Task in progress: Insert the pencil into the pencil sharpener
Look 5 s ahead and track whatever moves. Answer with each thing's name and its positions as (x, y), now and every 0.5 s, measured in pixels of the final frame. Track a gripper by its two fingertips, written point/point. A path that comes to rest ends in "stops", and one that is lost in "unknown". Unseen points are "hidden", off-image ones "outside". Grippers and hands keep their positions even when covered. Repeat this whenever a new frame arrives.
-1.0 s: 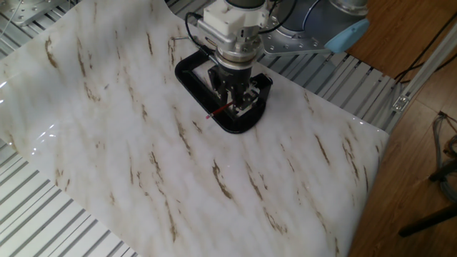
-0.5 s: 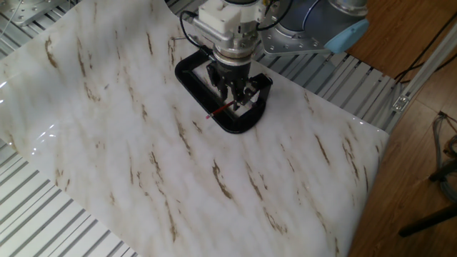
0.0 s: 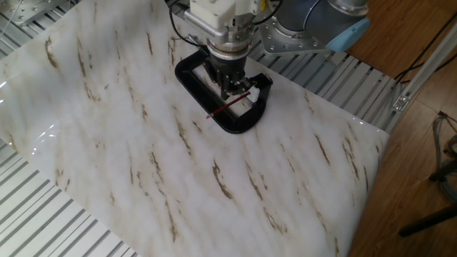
gripper: (228, 97)/(227, 96) (225, 103)/(225, 103) (229, 96)/(228, 96) (233, 75)/(233, 75) (233, 78)/(232, 78) (226, 84)/(226, 84) (203, 105)/(203, 105) (196, 122)/(195, 122) (191, 124)/(191, 124) stops

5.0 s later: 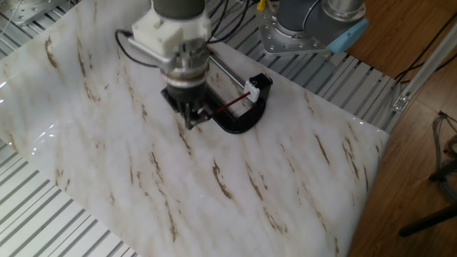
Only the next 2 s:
gripper: (192, 126)/(192, 126) (198, 103)/(198, 103) (195, 99)/(195, 98) (178, 101)/(178, 100) (163, 122)/(160, 121)

